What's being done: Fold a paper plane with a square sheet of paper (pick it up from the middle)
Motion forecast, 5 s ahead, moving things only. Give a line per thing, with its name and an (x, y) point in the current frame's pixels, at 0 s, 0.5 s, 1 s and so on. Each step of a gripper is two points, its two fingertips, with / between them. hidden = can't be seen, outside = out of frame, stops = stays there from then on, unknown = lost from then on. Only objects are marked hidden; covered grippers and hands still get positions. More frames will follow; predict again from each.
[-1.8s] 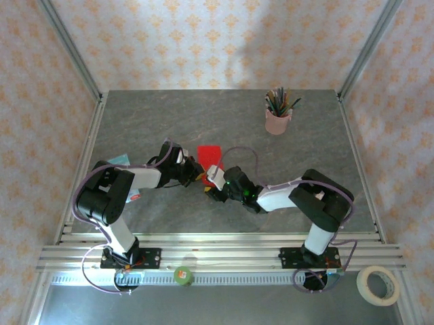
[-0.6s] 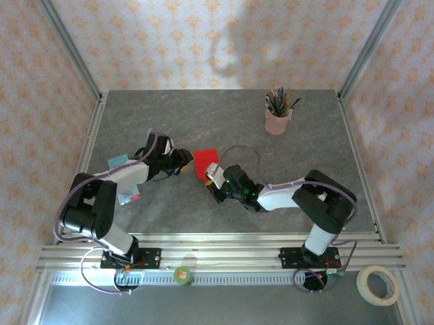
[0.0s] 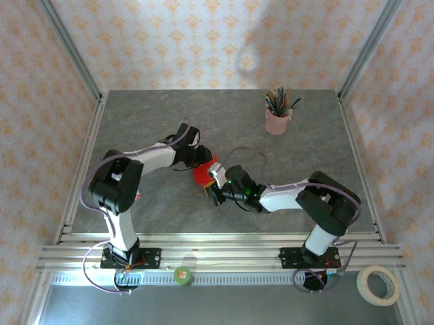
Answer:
robot's right gripper: (205, 188)/(205, 188) (208, 186)/(208, 186) (216, 184)/(216, 184) stops

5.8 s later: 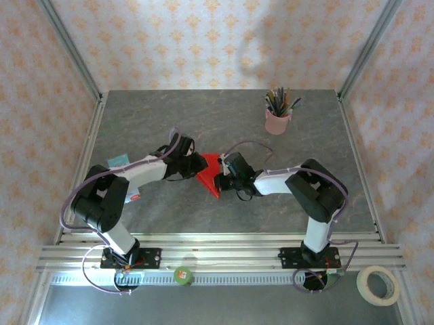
robot's left gripper: (203, 168)/(206, 166) (209, 173)/(210, 172) (208, 177)/(209, 176) (206, 179)/(206, 179) (205, 180)/(205, 180) (205, 180)/(205, 180) (204, 161)/(206, 160) stops

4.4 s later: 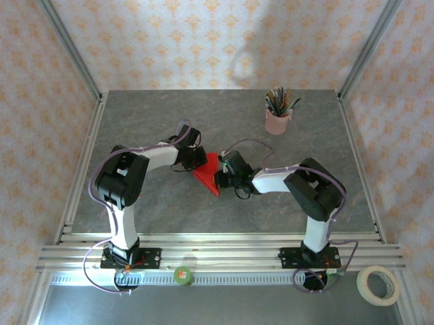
robot's left gripper: (203, 163)/(205, 162) (203, 158)/(205, 157) (208, 178)/(209, 178) stops
robot's right gripper: (216, 179)/(216, 179) (216, 179)/(216, 179) (216, 179)/(216, 179) (216, 179)/(216, 179) (216, 179)/(216, 179) (213, 167)/(221, 167) (215, 179)/(216, 179) (212, 186)/(212, 186) (211, 186)/(211, 186) (212, 187)/(212, 187) (218, 192)/(218, 192)

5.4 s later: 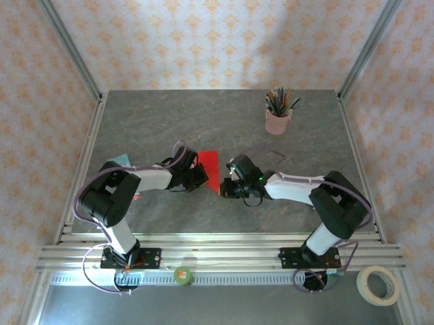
robot's left gripper: (206, 180)/(206, 180) (206, 179)/(207, 179) (209, 174)/(210, 173) (212, 181)/(213, 180) (208, 180)/(209, 180) (196, 173)/(197, 172) (186, 164)/(187, 164) (189, 172)/(195, 168) (196, 179)/(202, 175) stops
robot's right gripper: (221, 192)/(222, 192) (215, 189)/(215, 189) (215, 188)/(215, 188) (215, 189)/(215, 189) (216, 189)/(216, 189) (217, 190)/(217, 190) (217, 189)/(218, 189) (215, 174)/(220, 176) (215, 178)/(218, 179) stops

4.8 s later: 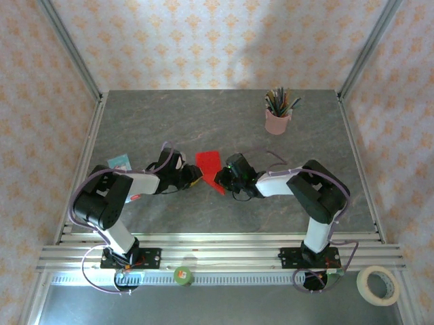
robot's left gripper: (198, 179)/(202, 175) (200, 175)/(203, 172) (200, 173)/(203, 170) (204, 171)/(208, 168) stops
robot's right gripper: (216, 179)/(218, 180) (216, 179)/(218, 180) (216, 179)/(218, 180) (216, 179)/(218, 180) (216, 179)/(218, 180) (215, 178)/(218, 179) (219, 165)/(227, 166) (216, 175)/(223, 172) (212, 182)/(218, 179) stops

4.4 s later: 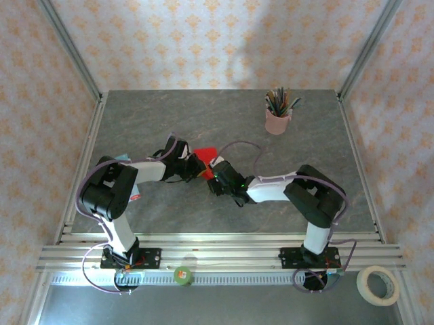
red folded paper: (207, 165) (207, 165) (207, 165) (206, 165) (205, 165) (205, 165) (205, 165) (203, 167) (200, 169) (199, 172) (199, 173)
robot's left gripper: (205, 170)/(206, 169) (205, 171)/(206, 170) (205, 170)/(206, 169) (205, 169)/(206, 168) (205, 170)/(206, 169) (206, 169)/(207, 168) (205, 169)/(207, 167) (190, 158)/(196, 151) (182, 166)/(188, 157) (199, 176)/(203, 171) (200, 177)/(203, 174)
robot's right gripper: (212, 182)/(218, 178) (213, 181)/(220, 178) (216, 182)/(223, 177) (215, 182)/(222, 177) (218, 180)/(223, 177) (217, 180)/(222, 176) (218, 179)/(220, 177) (216, 181)/(217, 180) (212, 182)/(213, 181) (210, 186)/(212, 185) (210, 186)/(211, 186)

